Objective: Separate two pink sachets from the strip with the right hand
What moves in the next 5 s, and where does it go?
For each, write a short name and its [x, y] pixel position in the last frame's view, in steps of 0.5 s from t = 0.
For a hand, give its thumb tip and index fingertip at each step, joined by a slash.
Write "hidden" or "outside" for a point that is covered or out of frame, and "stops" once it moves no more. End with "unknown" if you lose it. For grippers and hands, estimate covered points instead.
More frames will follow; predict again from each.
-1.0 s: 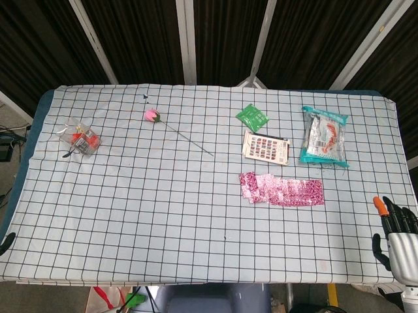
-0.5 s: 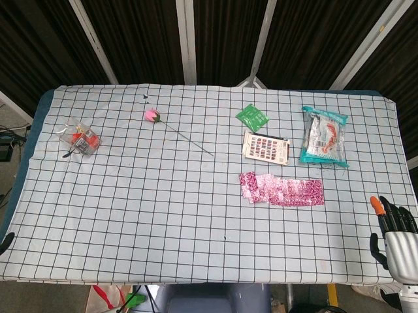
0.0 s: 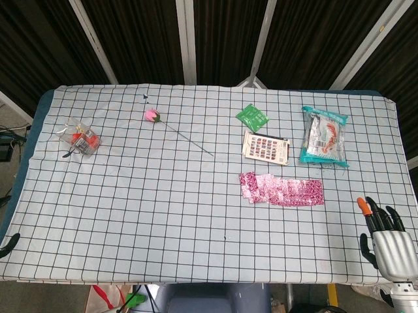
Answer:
pink patterned sachet: [248, 185] [248, 185] [248, 185] [248, 185] [248, 185] [247, 185] [243, 186] [234, 190] [224, 194] [219, 195] [219, 195]
left robot hand: [18, 234]/[10, 197] [16, 233]/[8, 196] [16, 231]/[8, 194] [16, 230]/[5, 192] [16, 230]/[3, 192] [15, 230]/[4, 192] [14, 230]/[5, 192] [13, 230]/[3, 192] stops
right robot hand: [364, 234]/[360, 199] [321, 216]/[310, 185] [278, 209]/[265, 182] [263, 208]/[251, 183] [262, 209]/[251, 185] [260, 211]/[250, 188] [255, 212]/[244, 189] [246, 215]/[235, 193] [234, 218]/[223, 198] [232, 216]/[220, 194] [251, 210]/[239, 186]

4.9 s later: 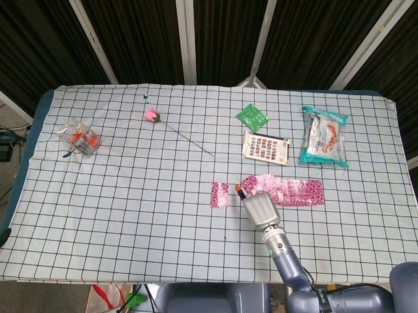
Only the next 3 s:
pink patterned sachet: [254, 189] [254, 189] [256, 192] [259, 198] [263, 209] [274, 222] [276, 224]
right robot hand: [249, 209]/[237, 186] [257, 211]/[247, 188] [262, 216]/[251, 192] [267, 223]/[255, 199] [273, 233]/[260, 210] [287, 247]/[272, 223] [295, 254]/[278, 226]

